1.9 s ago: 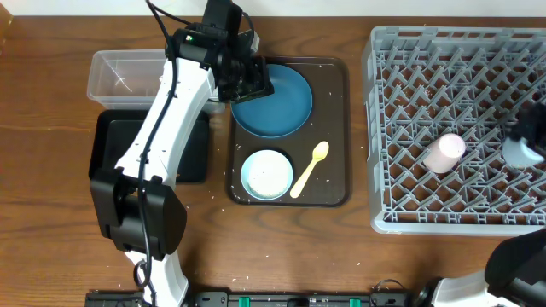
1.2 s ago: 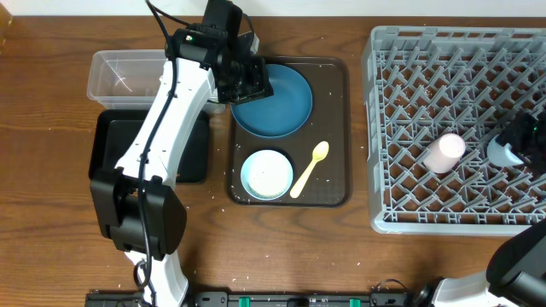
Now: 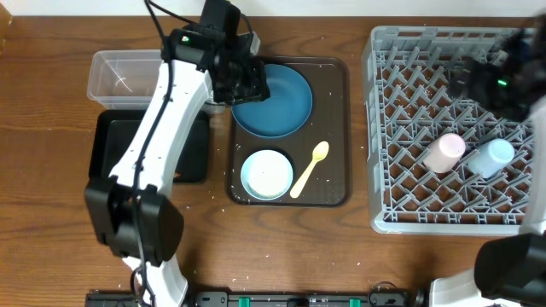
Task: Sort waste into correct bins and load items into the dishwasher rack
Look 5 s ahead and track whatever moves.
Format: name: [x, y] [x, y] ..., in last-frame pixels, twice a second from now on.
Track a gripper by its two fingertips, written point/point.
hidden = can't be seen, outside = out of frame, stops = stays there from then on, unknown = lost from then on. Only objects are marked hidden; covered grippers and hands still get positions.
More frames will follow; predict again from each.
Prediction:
light blue bowl: [266, 175] [266, 175] [266, 175] [266, 175] [266, 175] [266, 176] [258, 177] [219, 162] [179, 148] [155, 138] [153, 135]
white rice: [268, 175] [268, 175] [268, 175] [268, 175] [268, 175] [268, 176] [259, 178] [219, 165] [179, 151] [153, 145] [148, 149]
robot's left gripper: [256, 95]/[268, 94] [234, 96]/[247, 94] [274, 133]/[289, 134] [281, 169]/[297, 170] [289, 180]/[304, 182] [289, 186]/[297, 187] [289, 187]/[290, 187] [268, 149]/[269, 149] [192, 126]/[193, 125] [170, 122]/[170, 122] [155, 120]/[156, 119]
robot's right gripper: [441, 83]/[481, 99] [340, 91]/[374, 93] [365, 89]/[403, 96] [399, 91]/[440, 105] [399, 94]/[440, 107] stops

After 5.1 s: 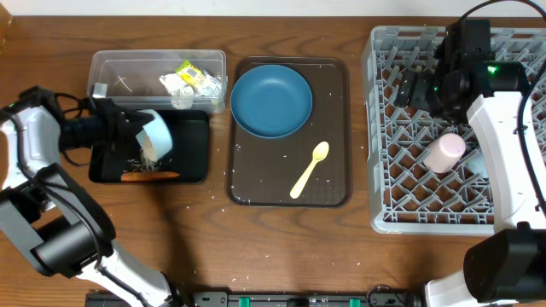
light blue bowl: [153, 135] [151, 122] [149, 119] [147, 116] [147, 115] [148, 115] [170, 120] [198, 126] [225, 131] [252, 151] [273, 167]
robot's left gripper: [150, 118]/[151, 118] [142, 108]/[142, 107] [138, 103]/[138, 103] [135, 102]/[135, 101] [134, 100]/[133, 99] [136, 103]/[136, 102] [134, 99]/[134, 98] [149, 95]/[149, 94] [248, 126]/[248, 126] [286, 165]/[287, 165] [289, 167]/[296, 169]

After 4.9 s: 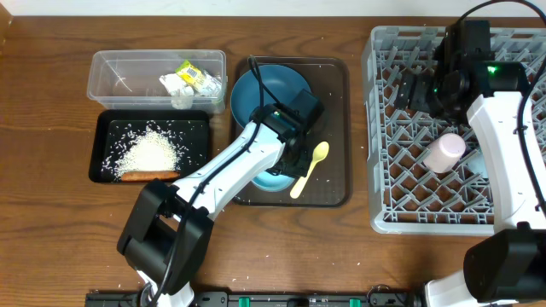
light blue bowl: [273, 167] [275, 168] [277, 169] [277, 169] [281, 165] [298, 147] [420, 49] [433, 29] [418, 49] [422, 50] [423, 50]
robot's left gripper: [289, 168]/[296, 169] [265, 145]/[279, 146] [182, 113]/[205, 104] [150, 120]/[185, 104] [146, 121]/[186, 103] stops
robot's right gripper: [399, 99]/[442, 110] [354, 83]/[393, 88] [296, 130]/[327, 128] [288, 153]/[310, 153] [293, 166]/[300, 167] [312, 151]/[312, 151] [469, 56]/[469, 56] [450, 45]/[450, 45] [441, 58]/[441, 58] [439, 55]/[439, 55] [434, 55]/[434, 55]

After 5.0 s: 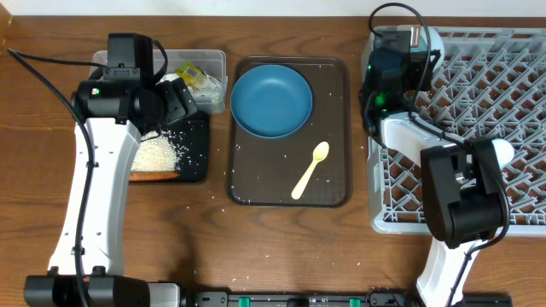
light blue bowl: [423, 50] [407, 56] [404, 66] [400, 85] stops
dark blue plate: [271, 101] [271, 101] [271, 101] [271, 101] [271, 101] [271, 101] [274, 102] [274, 110] [288, 88] [392, 54] hidden
robot's right gripper: [434, 55]/[434, 55] [405, 59]/[422, 58] [389, 47]/[418, 54] [373, 56]/[400, 56] [307, 85]/[348, 77] [298, 94]/[331, 102] [310, 113]/[315, 115] [312, 117]/[312, 117] [336, 75]/[336, 75] [474, 42]/[474, 42] outside

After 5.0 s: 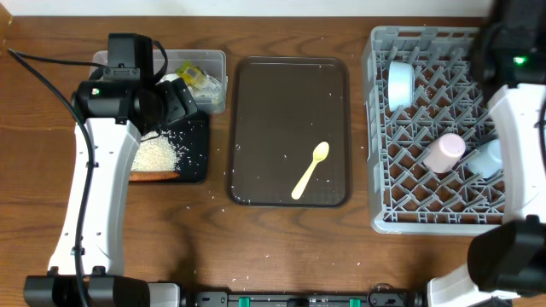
dark blue plate: hidden hidden [506, 73] [507, 73] [508, 72] hidden [481, 85] [459, 94] stops
robot's right gripper: outside outside outside outside [497, 37]/[507, 29] [494, 46]/[544, 30] [464, 17]/[525, 6] [356, 55]/[389, 48] [303, 124]/[328, 126] [303, 167]/[321, 169] [308, 172]/[309, 172]

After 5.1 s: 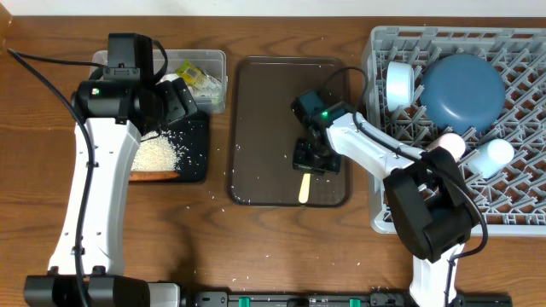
yellow spoon: [307, 171] [298, 169] [332, 124] [387, 121] [393, 142] [385, 157] stops
robot's right gripper: [307, 171]/[307, 171] [296, 171]/[296, 171] [302, 140]/[302, 140] [397, 115]/[397, 115] [386, 137]/[407, 136] [387, 107]/[439, 105] [466, 115]/[537, 125] [455, 128]/[517, 134] [412, 172]/[460, 173] stops

